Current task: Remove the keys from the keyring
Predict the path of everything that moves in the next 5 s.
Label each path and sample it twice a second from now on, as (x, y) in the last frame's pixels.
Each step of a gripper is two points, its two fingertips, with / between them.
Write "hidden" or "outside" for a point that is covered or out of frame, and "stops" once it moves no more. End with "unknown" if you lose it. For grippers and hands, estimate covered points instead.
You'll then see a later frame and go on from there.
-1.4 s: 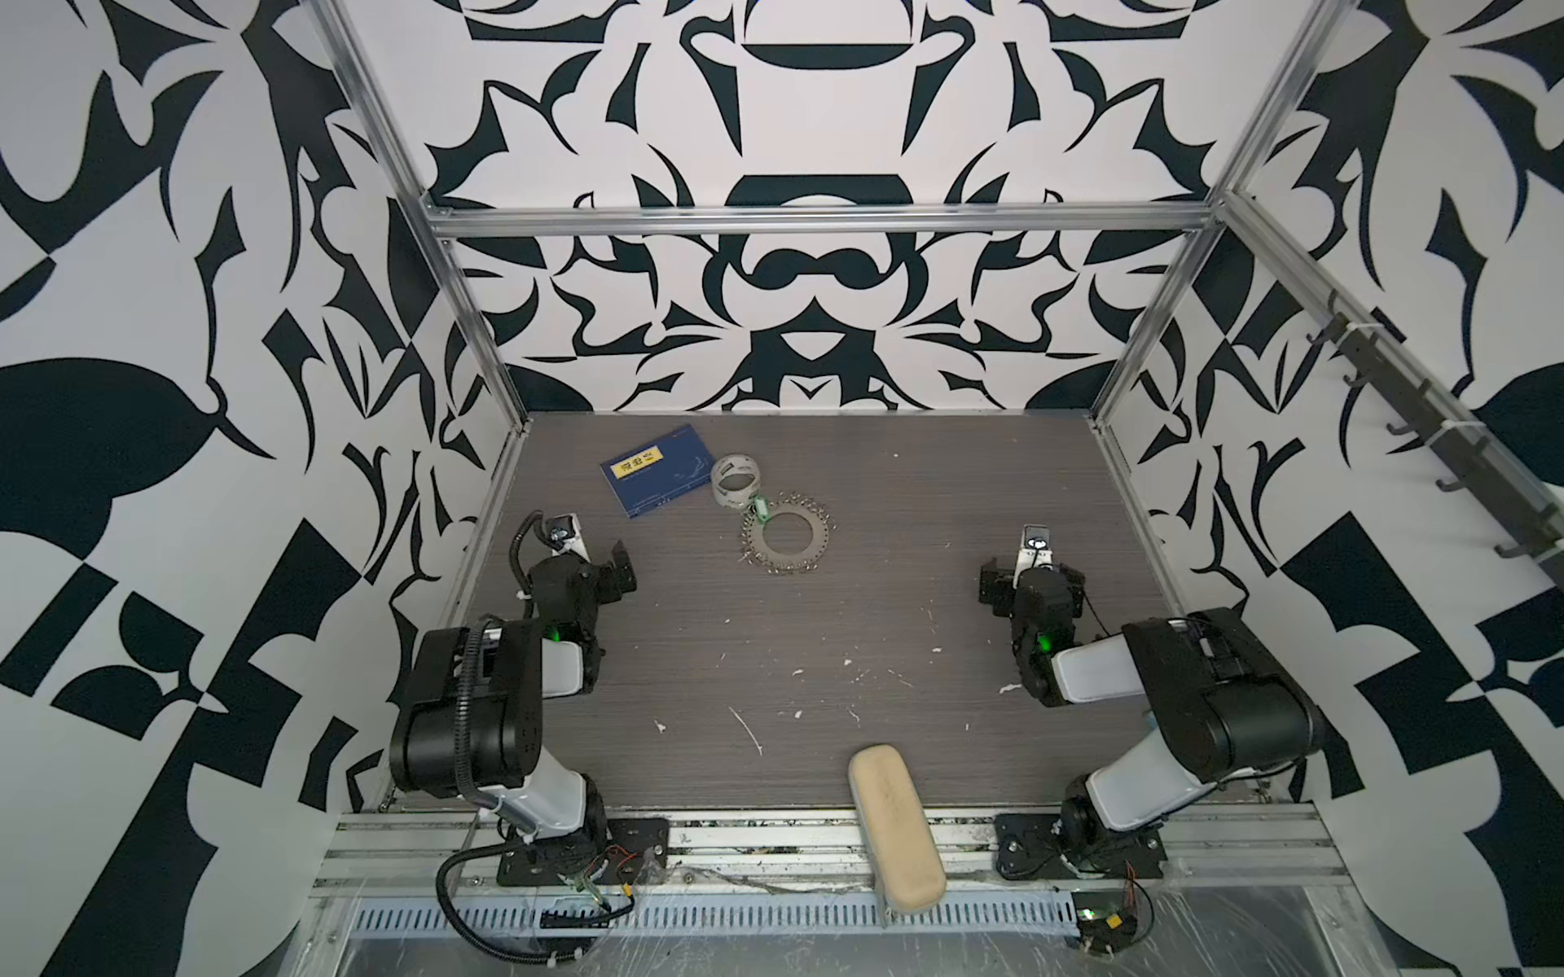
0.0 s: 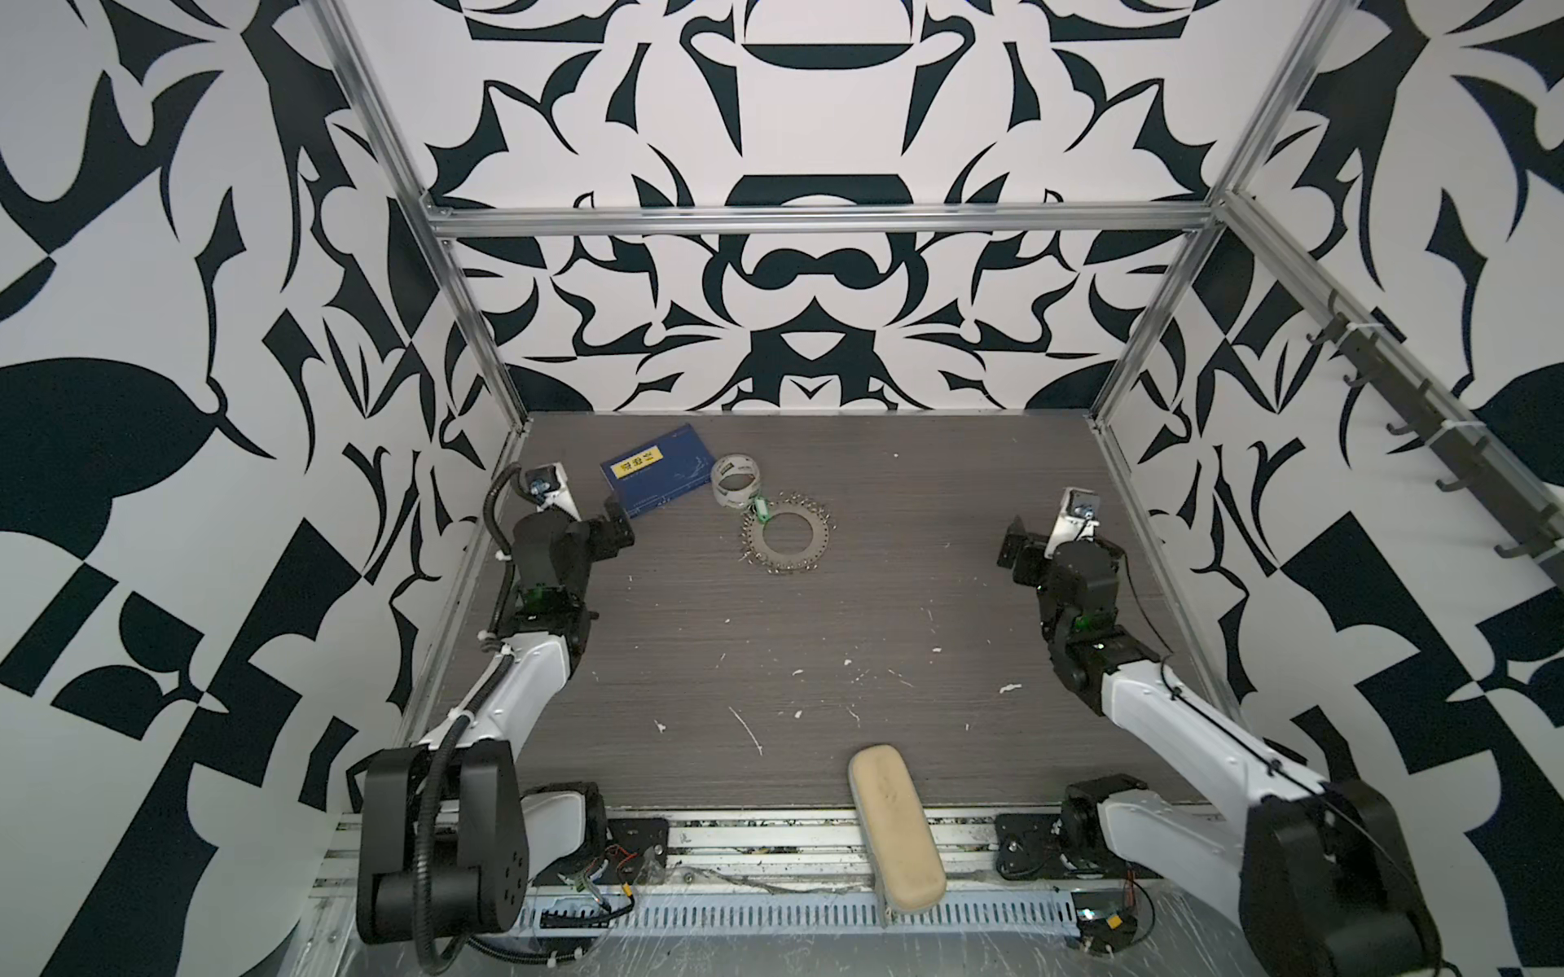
large metal keyring disc with small rings: (787, 532) (787, 532) (787, 532) (789, 534) (828, 574) (842, 590) (843, 591) (843, 591) (843, 591) (839, 589) (834, 581)
key with green tag: (760, 506) hidden hidden hidden hidden (828, 559) hidden hidden hidden hidden hidden
left gripper: (613, 498)/(596, 506) (682, 510)/(670, 511) (750, 523)/(743, 516) (786, 531)/(781, 521) (828, 573)/(826, 562) (811, 545)/(805, 532) (761, 553)/(755, 541) (724, 571)/(719, 557) stops
right gripper: (1014, 518)/(1031, 523) (995, 549)/(1008, 546) (976, 581)/(984, 570) (970, 597)/(977, 583) (974, 598)/(981, 584) (969, 577)/(976, 562) (892, 565)/(902, 554) (831, 560)/(843, 553) (822, 562)/(834, 556) stops

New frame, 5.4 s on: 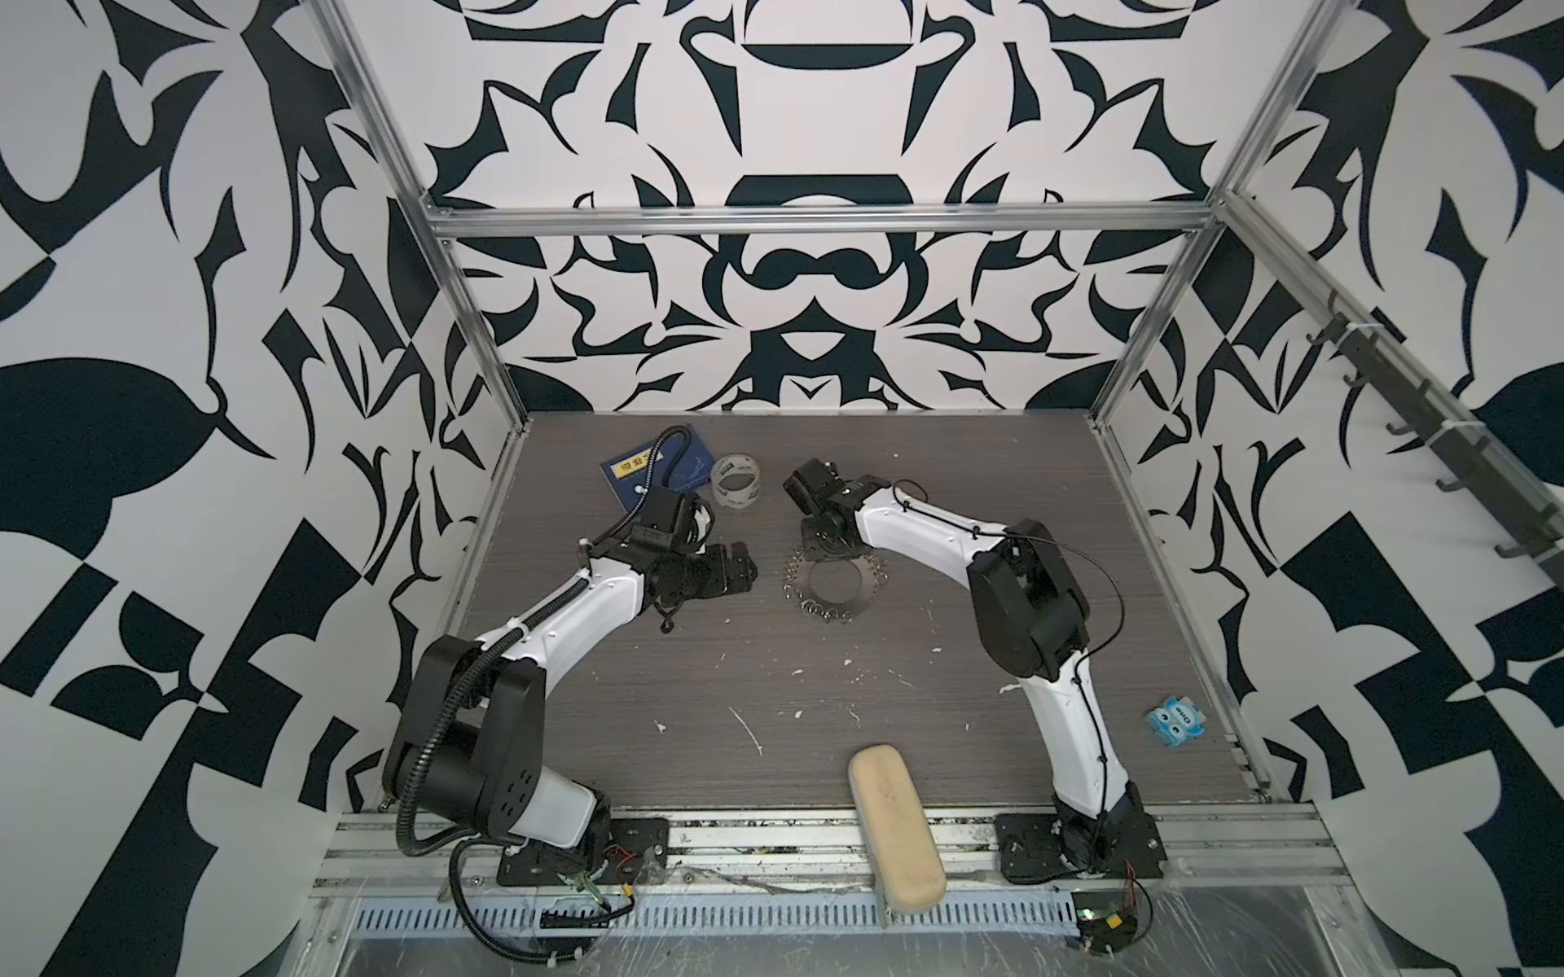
left gripper: (719, 576)/(713, 562) (719, 576)/(713, 562) (719, 576)/(713, 562) (719, 576)/(713, 562) (719, 576)/(713, 562) (719, 576)/(713, 562) (719, 576)/(713, 562) (719, 576)/(713, 562) (719, 576)/(713, 562) (746, 562)/(731, 547) (767, 570)/(738, 548)

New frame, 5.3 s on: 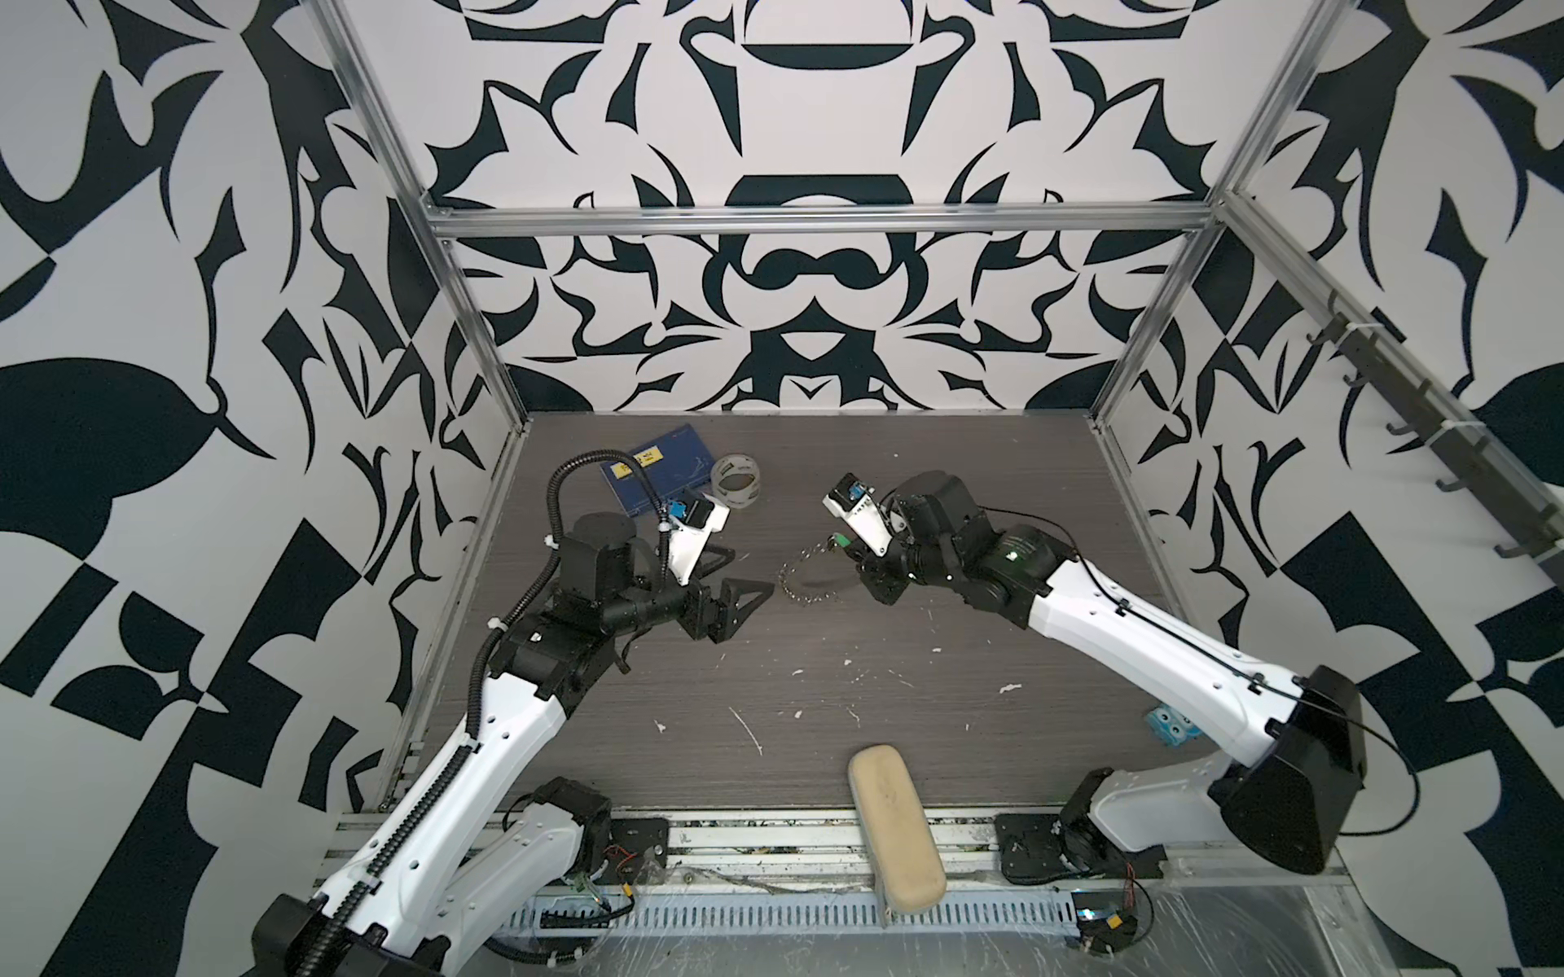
large metal keyring disc with small rings: (826, 569) (814, 611) (793, 615) (796, 614) (801, 588) (804, 586) (798, 592) (792, 596) (794, 598) stops
key with green tag: (836, 542) (814, 579) (802, 575) (800, 567) (804, 553) (804, 550) (807, 547) (809, 545) (809, 547) (809, 549) (803, 571)
left gripper: (775, 589)/(736, 557) (782, 603)/(755, 559) (785, 598)/(762, 559) (795, 599)/(781, 565) (803, 610)/(793, 583) (788, 583)/(778, 566) (797, 558)/(792, 551) stops
right gripper: (838, 545)/(843, 540) (814, 581)/(816, 574) (806, 578)/(806, 571) (804, 571)/(805, 564) (804, 555)/(806, 548) (804, 552)/(806, 545) (807, 550)/(809, 542) (809, 550)/(811, 542) (809, 550)/(811, 543) (809, 552)/(811, 546) (811, 563)/(813, 555)

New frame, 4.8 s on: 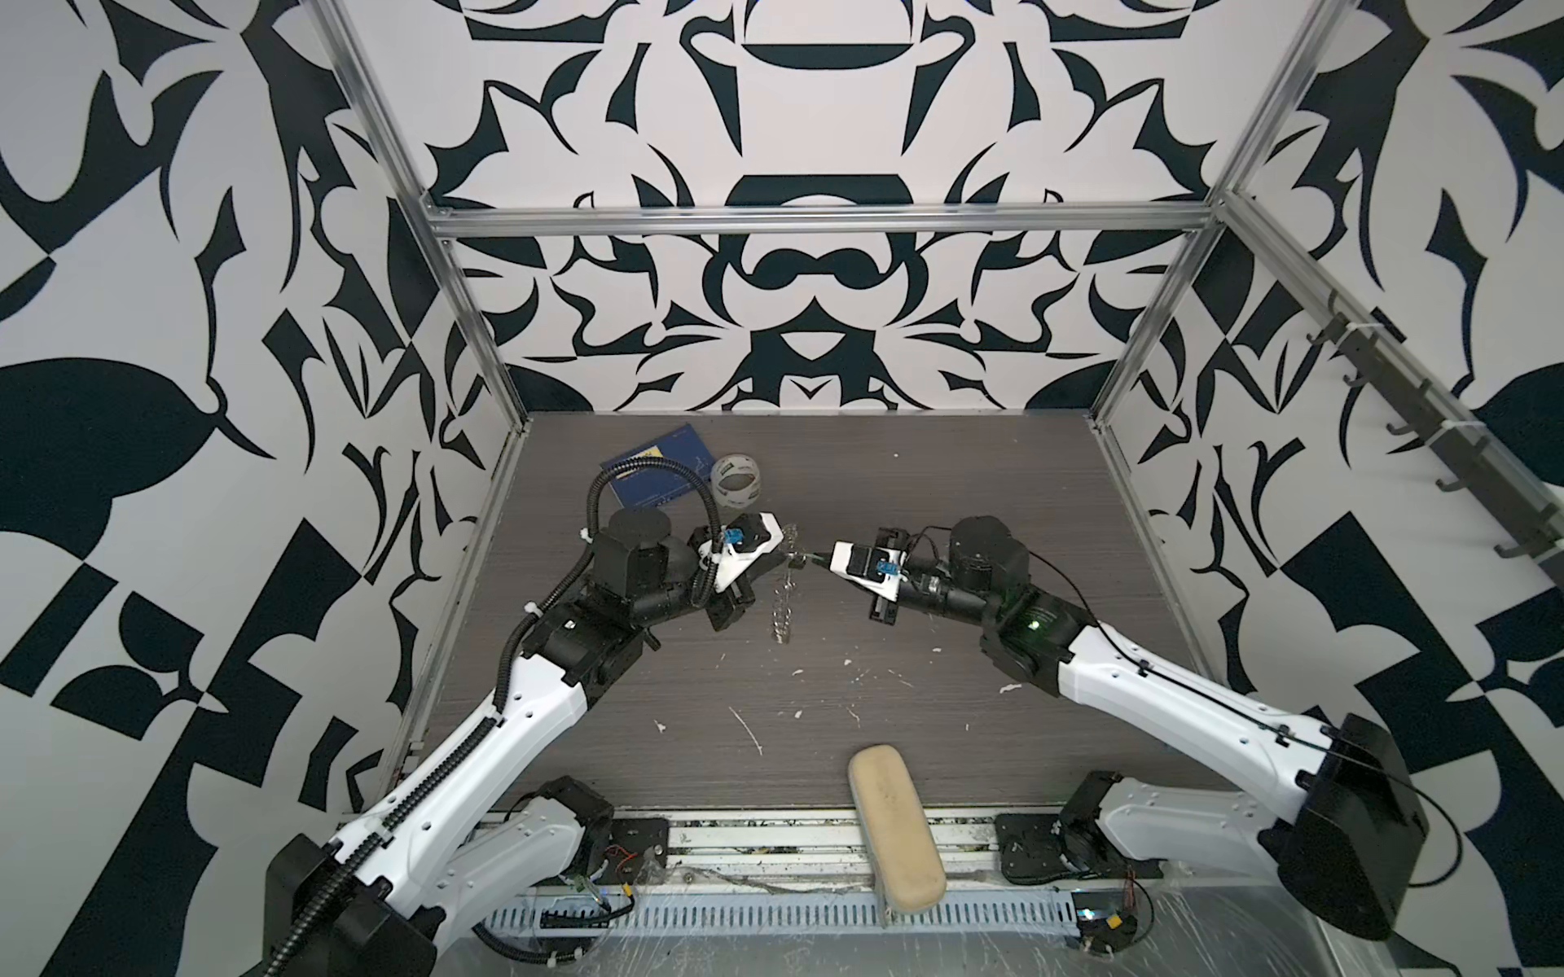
large metal keyring disc with small rings: (785, 596) (787, 630) (802, 681) (802, 681) (802, 681) (802, 681) (794, 674) (784, 664) (765, 652) (776, 667) (780, 635)
key with green tag: (804, 559) (802, 594) (750, 657) (750, 657) (750, 657) (750, 657) (753, 644) (755, 630) (755, 619) (772, 624) (775, 598)
left gripper: (792, 550)/(787, 542) (782, 559)/(775, 547) (772, 581)/(760, 564) (704, 596)/(689, 589) (687, 606)/(670, 586) (678, 606)/(657, 588) (676, 595)/(653, 583) (675, 584)/(650, 577) (684, 578)/(656, 570) (714, 593)/(690, 571) (744, 594)/(728, 577)
right gripper: (809, 559)/(811, 554) (814, 569)/(816, 557) (816, 572)/(821, 559) (787, 608)/(797, 589) (738, 620)/(750, 606) (745, 651)/(755, 640) (748, 643)/(757, 635) (751, 631)/(758, 624) (752, 619)/(758, 614) (772, 626)/(773, 619) (775, 600)/(775, 593)

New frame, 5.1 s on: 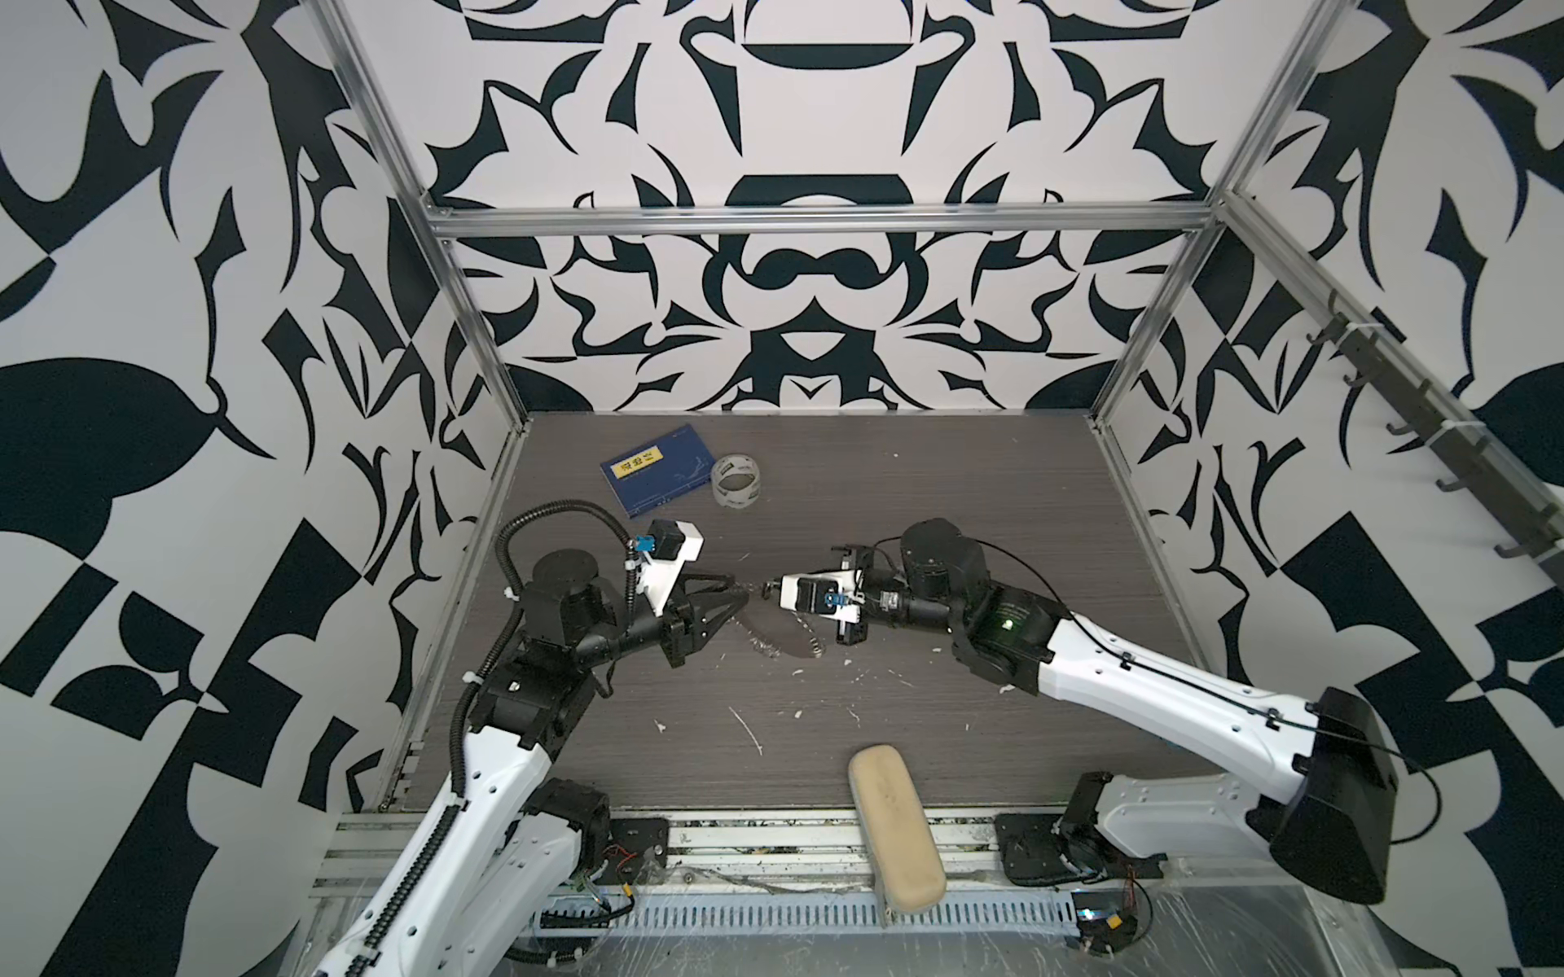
large metal keyring disc with small rings: (779, 625) (780, 601) (804, 590) (806, 589) (794, 593) (780, 593) (786, 594) (807, 590) (813, 575) (792, 584) (799, 597)
key with green tag: (775, 591) (779, 570) (788, 561) (791, 558) (790, 559) (786, 558) (786, 562) (789, 558) (808, 535) stops
left gripper: (750, 594)/(736, 579) (759, 595)/(748, 579) (779, 601)/(764, 579) (789, 597)/(774, 577) (792, 587)/(782, 574) (793, 585)/(784, 570) (795, 609)/(784, 580) (785, 617)/(771, 585) (784, 601)/(770, 578) (800, 583)/(790, 568) (801, 581)/(793, 570)
right gripper: (775, 594)/(775, 586) (779, 572)/(779, 565) (786, 561)/(788, 554) (789, 558)/(792, 551) (789, 560)/(792, 553) (786, 560)/(788, 553) (786, 561)/(789, 554) (789, 554)/(792, 547) (808, 532)/(810, 527) (806, 535)/(808, 528) (811, 546)/(813, 539)

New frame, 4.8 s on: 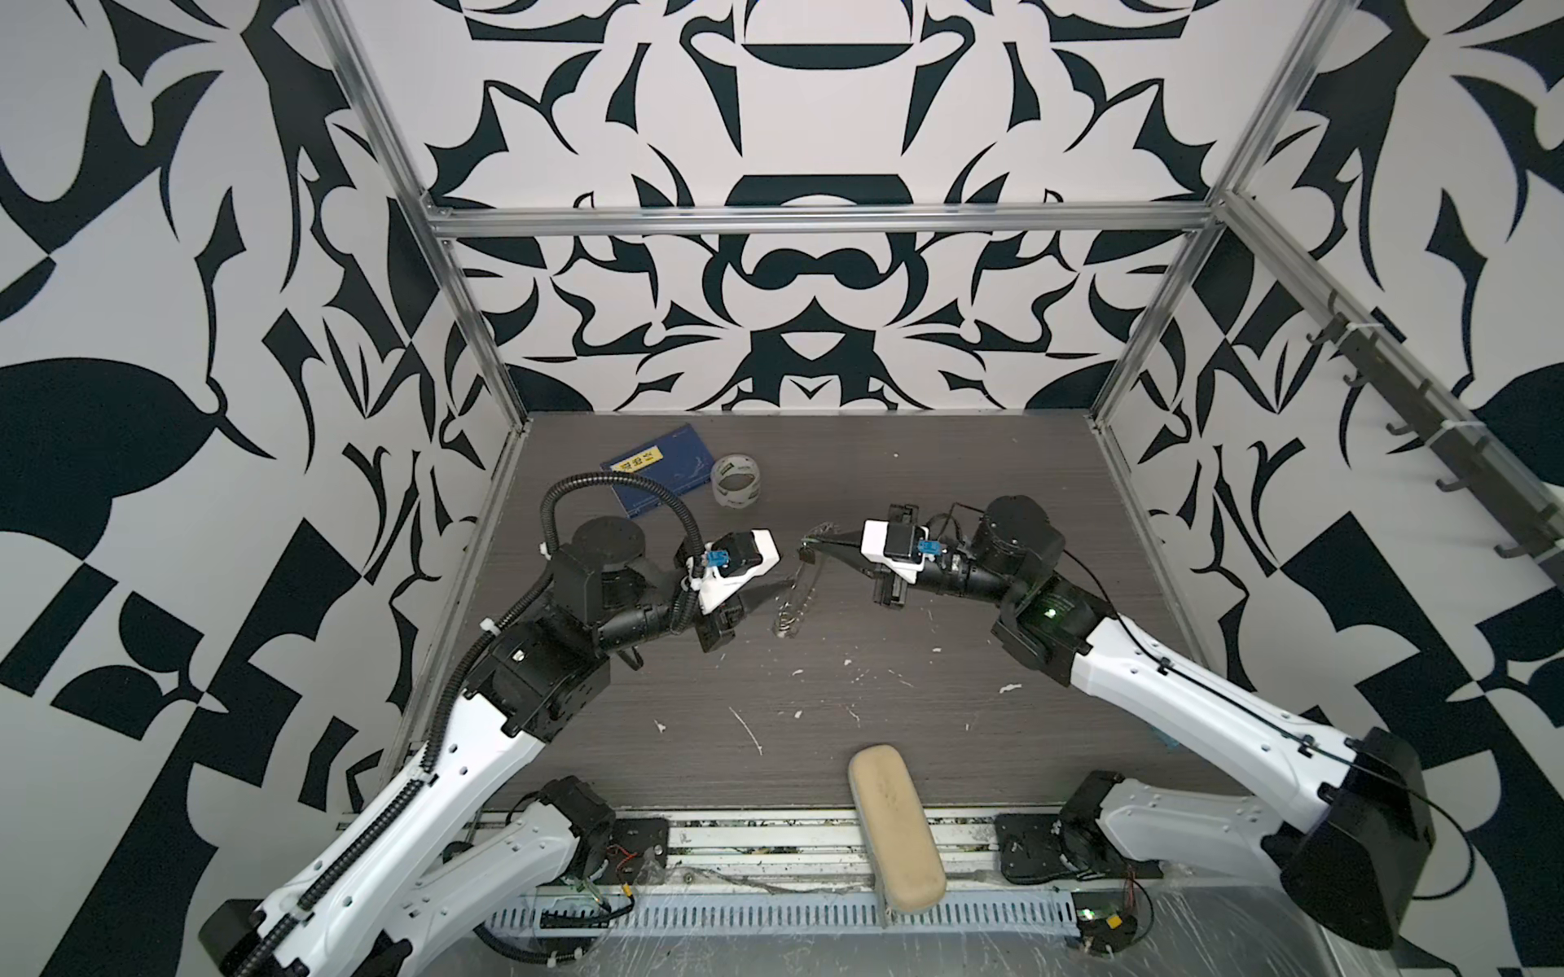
large metal keyring disc with small rings: (799, 591) (799, 606) (809, 619) (816, 622) (812, 618) (807, 612) (801, 610) (793, 609) (784, 610) (787, 618) (793, 628)
key with green tag: (811, 542) (808, 550) (806, 556) (805, 557) (804, 556) (804, 553) (801, 555) (797, 557) (789, 565) (787, 573) (787, 580)
right gripper: (811, 542)/(814, 535) (810, 551)/(811, 544) (809, 557)/(809, 551) (809, 557)/(809, 552) (809, 556)/(809, 552) (809, 555)/(809, 550) (806, 558)/(806, 553) (804, 563)/(804, 558) (804, 576)/(808, 559) (797, 583)/(800, 564) (789, 588)/(789, 570)

